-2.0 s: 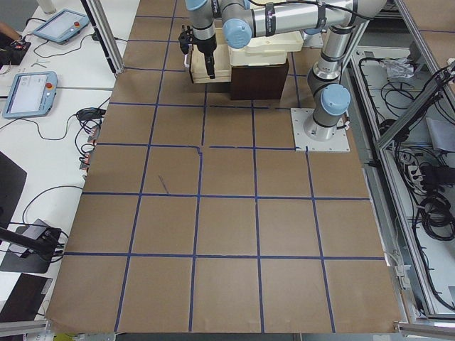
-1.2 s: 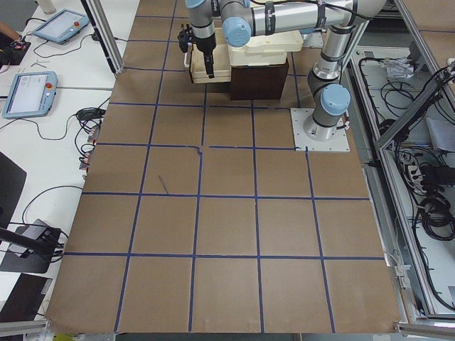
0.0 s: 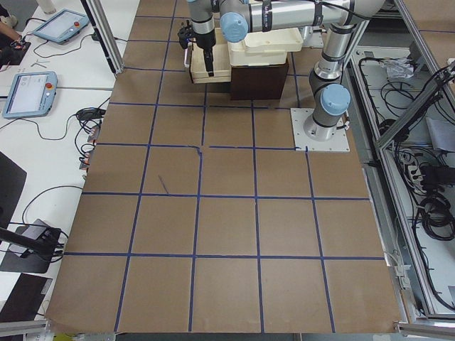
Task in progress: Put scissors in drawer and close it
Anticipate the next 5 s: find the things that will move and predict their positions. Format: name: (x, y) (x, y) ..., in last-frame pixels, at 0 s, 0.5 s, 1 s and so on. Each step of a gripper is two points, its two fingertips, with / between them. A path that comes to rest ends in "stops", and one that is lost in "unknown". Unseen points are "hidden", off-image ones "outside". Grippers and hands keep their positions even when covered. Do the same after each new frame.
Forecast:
robot's right gripper: outside outside (204, 2)/(191, 1) (204, 4)/(192, 4) (203, 5)/(192, 5) (200, 5)/(196, 5) outside outside outside outside (199, 6)/(193, 5)

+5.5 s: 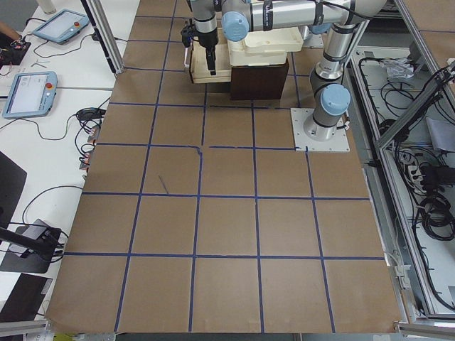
orange-handled scissors: hidden (205, 38) (207, 45) (209, 51) (210, 54) (211, 56) stops
robot's right gripper: (203, 22)/(197, 20) (207, 35)/(201, 34) (210, 44)/(204, 43) (211, 50)/(206, 49) (213, 51)/(208, 50) (214, 52)/(209, 52) (215, 47)/(203, 45) (210, 21)/(195, 16) (209, 5)/outside outside outside

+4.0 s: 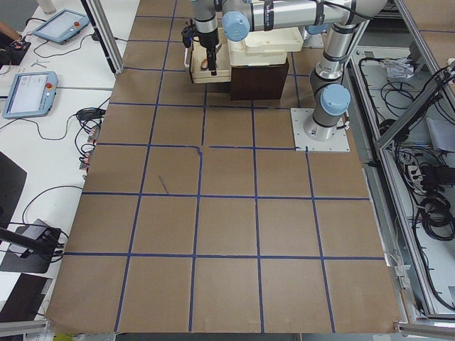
robot's right gripper: (209, 4)/outside outside outside outside outside outside stops

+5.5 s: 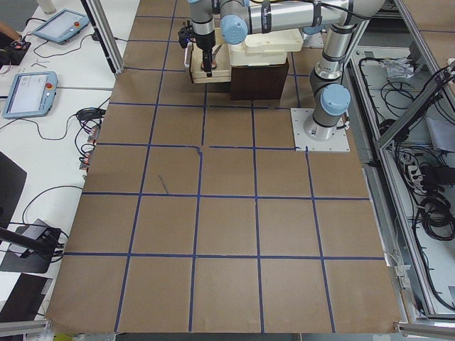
orange-handled scissors: (212, 58) (212, 58) (212, 58) (212, 58) (212, 58) (212, 58) (213, 58) (215, 58) (217, 58) (221, 58) (225, 58)
wooden drawer with white handle: (211, 58) (211, 58) (211, 58) (211, 58) (211, 58) (211, 58) (213, 58) (215, 58) (217, 58) (222, 58) (226, 58)
robot's left gripper: (210, 77)/(210, 63) (201, 78)/(203, 63) (189, 77)/(190, 62) (175, 81)/(175, 65) (169, 86)/(168, 70) (176, 88)/(175, 72) (186, 87)/(184, 72) (192, 88)/(190, 72) (197, 86)/(195, 70) (204, 84)/(201, 68) (208, 85)/(205, 70)

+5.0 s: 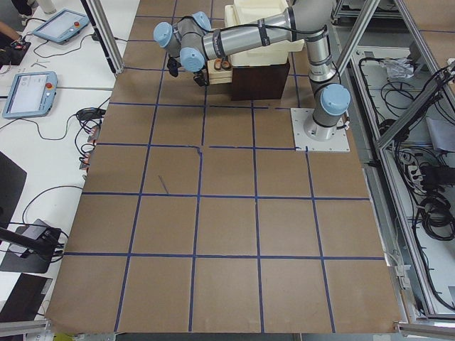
orange-handled scissors: (225, 58) (228, 57) (231, 57) (233, 57) (235, 57) hidden hidden hidden hidden hidden hidden
wooden drawer with white handle: (226, 58) (229, 58) (232, 58) (235, 58) (237, 58) (239, 58) (241, 58) (243, 58) stops
robot's left gripper: (208, 85)/(205, 69) (209, 84)/(206, 68) (215, 83)/(211, 68) (218, 82)/(214, 67) (221, 82)/(216, 67) (223, 83)/(218, 68) (225, 84)/(220, 69) (224, 84)/(220, 69) (222, 84)/(218, 69) (228, 81)/(224, 66) (230, 79)/(226, 64)

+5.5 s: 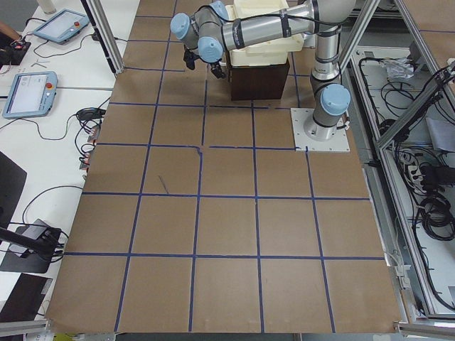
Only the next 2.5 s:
robot's left gripper: (224, 77)/(220, 61) (205, 81)/(204, 66) (195, 79)/(195, 65) (194, 76)/(195, 62) (203, 72)/(203, 58) (205, 72)/(205, 57)

